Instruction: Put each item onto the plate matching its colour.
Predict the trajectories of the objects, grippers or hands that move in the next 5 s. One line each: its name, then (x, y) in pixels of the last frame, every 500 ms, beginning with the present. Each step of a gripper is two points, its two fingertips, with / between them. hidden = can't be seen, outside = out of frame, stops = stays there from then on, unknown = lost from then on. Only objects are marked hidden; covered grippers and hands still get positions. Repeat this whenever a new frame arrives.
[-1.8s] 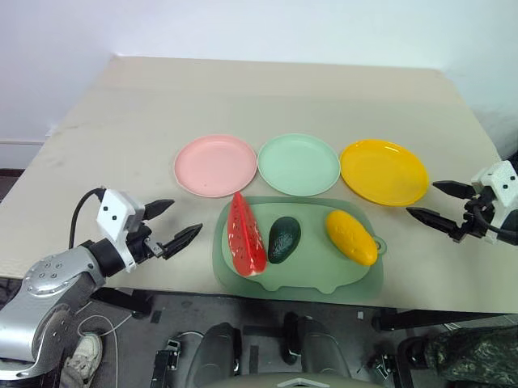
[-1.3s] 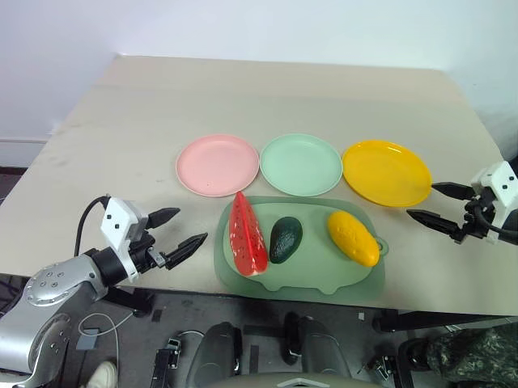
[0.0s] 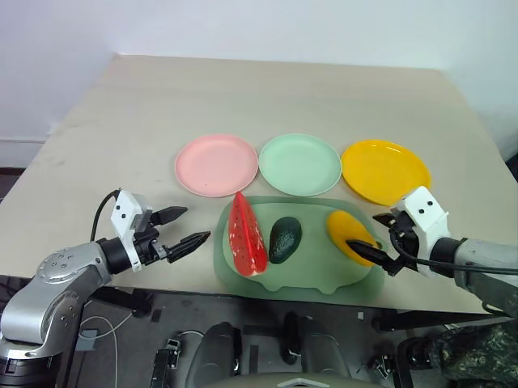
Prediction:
yellow mango: (352, 238) (369, 197) (385, 156) (385, 160) stops
dark green avocado: (284, 239) (284, 239) (284, 239) (284, 239) (284, 239) (282, 239) (278, 239) (278, 239) (281, 242) (283, 257) (277, 254)
left gripper: (188, 209)/(211, 231) (185, 208)/(210, 230) (183, 207)/(208, 229) (182, 203)/(208, 225) (183, 199)/(209, 221) (185, 196)/(211, 219) (187, 198)/(213, 221) stops
right gripper: (372, 217)/(346, 241) (378, 184)/(356, 205) (384, 150)/(366, 168) (382, 141)/(363, 167) (357, 151)/(342, 193) (300, 192)/(309, 240) (275, 203)/(293, 241) (266, 216)/(290, 242) (264, 224)/(294, 243) (269, 229)/(295, 243) (274, 224)/(293, 241)

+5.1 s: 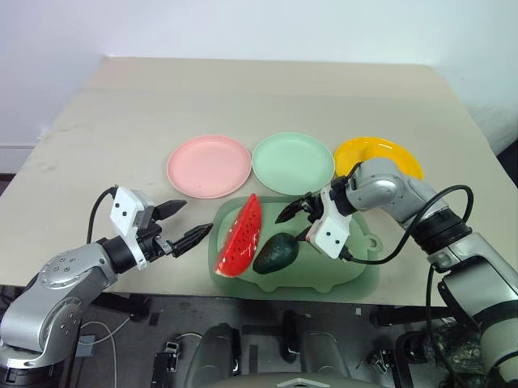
dark green avocado: (276, 253) (277, 253) (278, 254) (278, 254) (278, 254) (278, 254) (278, 255) (278, 255) (294, 235) (300, 164) (299, 158)
left gripper: (187, 201)/(214, 224) (187, 201)/(214, 224) (188, 201)/(214, 224) (188, 201)/(214, 224) (189, 200)/(214, 224) (188, 202)/(213, 225) (187, 203)/(213, 225) (187, 204)/(213, 226) (187, 204)/(213, 226) (186, 200)/(212, 222) (179, 195)/(206, 217)
right gripper: (275, 223)/(293, 240) (283, 231)/(307, 259) (291, 238)/(321, 278) (276, 231)/(301, 276) (270, 232)/(289, 277) (268, 237)/(284, 279) (269, 239)/(282, 275) (270, 241)/(280, 270) (285, 220)/(296, 250) (296, 154)/(297, 176) (303, 148)/(299, 165)

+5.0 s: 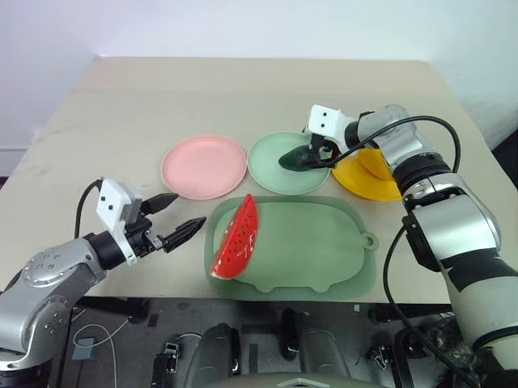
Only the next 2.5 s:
red watermelon slice: (236, 240) (236, 240) (235, 237) (217, 179) (215, 156) (216, 158)
left gripper: (179, 195)/(206, 217) (219, 195)/(245, 225) (227, 226)/(252, 241) (208, 173)/(233, 185) (205, 147)/(231, 159) (200, 133)/(227, 150)
right gripper: (303, 148)/(299, 165) (325, 117)/(315, 158) (313, 154)/(306, 199) (305, 180)/(298, 224) (315, 189)/(307, 230) (329, 187)/(318, 226)

